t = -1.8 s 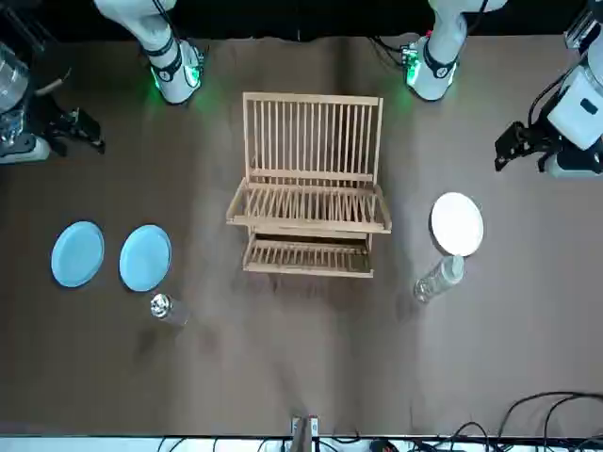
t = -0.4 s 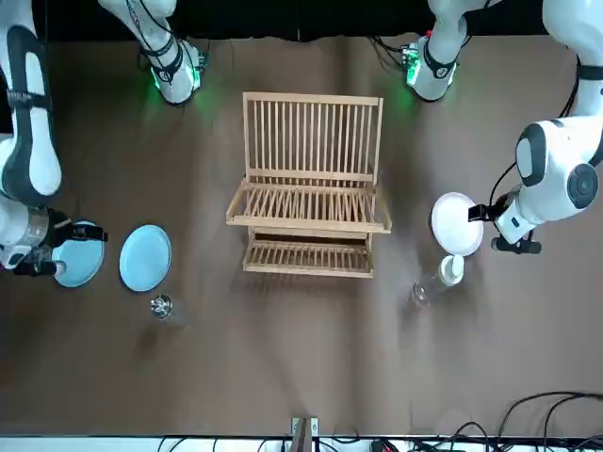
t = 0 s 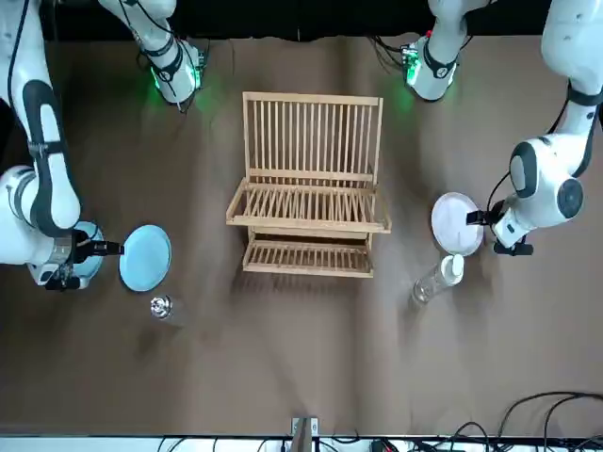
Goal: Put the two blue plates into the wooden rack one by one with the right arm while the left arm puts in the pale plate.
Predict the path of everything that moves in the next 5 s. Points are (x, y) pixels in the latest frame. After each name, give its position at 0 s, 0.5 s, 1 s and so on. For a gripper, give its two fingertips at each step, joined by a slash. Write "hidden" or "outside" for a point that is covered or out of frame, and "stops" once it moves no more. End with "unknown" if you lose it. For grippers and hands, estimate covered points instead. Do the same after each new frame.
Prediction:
blue plate: (145, 258) (145, 258) (145, 258) (146, 244) (147, 223) (158, 160) (204, 123) (228, 128) (252, 132) (268, 139) (267, 149)
pale pink plate: (457, 224) (457, 224) (455, 226) (457, 191) (452, 155) (403, 124) (375, 126) (366, 137) (357, 148) (351, 155) (351, 155)
left gripper: (122, 248)/(122, 252) (125, 252)/(125, 255) (127, 257)/(127, 259) (126, 245)/(126, 247) (125, 227)/(125, 229) (134, 167)/(135, 170) (178, 125)/(179, 128) (203, 121)/(204, 125) (229, 118)/(229, 122) (247, 118)/(246, 129) (248, 126)/(241, 151)
right gripper: (467, 217)/(467, 223) (468, 223)/(467, 230) (476, 222)/(475, 229) (481, 187)/(481, 191) (479, 151)/(479, 154) (433, 122)/(433, 126) (403, 122)/(403, 127) (392, 134)/(394, 144) (382, 145)/(385, 160) (391, 157)/(394, 173) (435, 171)/(435, 180)

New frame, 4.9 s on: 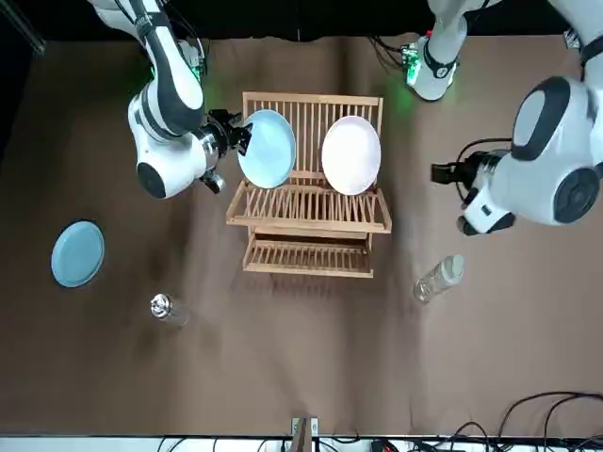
blue plate: (77, 254) (77, 254) (77, 254) (77, 254) (77, 254) (77, 254) (77, 254) (79, 252) (95, 243) (112, 218) (119, 175)
left gripper: (252, 125)/(245, 151) (226, 129)/(217, 151) (179, 165)/(173, 182) (121, 217)/(119, 228) (73, 253)/(74, 261) (60, 248)/(60, 254) (65, 245)/(65, 251) (67, 244)/(66, 248) (77, 239)/(77, 242) (92, 215)/(92, 218) (97, 171)/(97, 174)
right gripper: (432, 169)/(432, 179) (454, 177)/(454, 188) (469, 175)/(470, 185) (481, 167)/(482, 176) (489, 160)/(491, 169) stops

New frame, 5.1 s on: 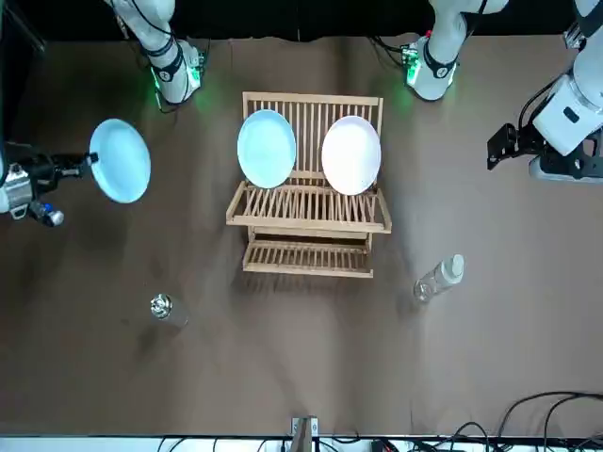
blue plate: (120, 161) (147, 111) (204, 109) (240, 117) (262, 135) (269, 146) stops
left gripper: (97, 156)/(97, 159) (120, 103)/(121, 106) (175, 92)/(176, 96) (217, 96)/(216, 101) (241, 113)/(241, 117) (249, 122)/(247, 130) (247, 129)/(241, 154) (221, 149)/(211, 172) (179, 160)/(171, 177) (134, 167)/(129, 180) (93, 171)/(91, 180)

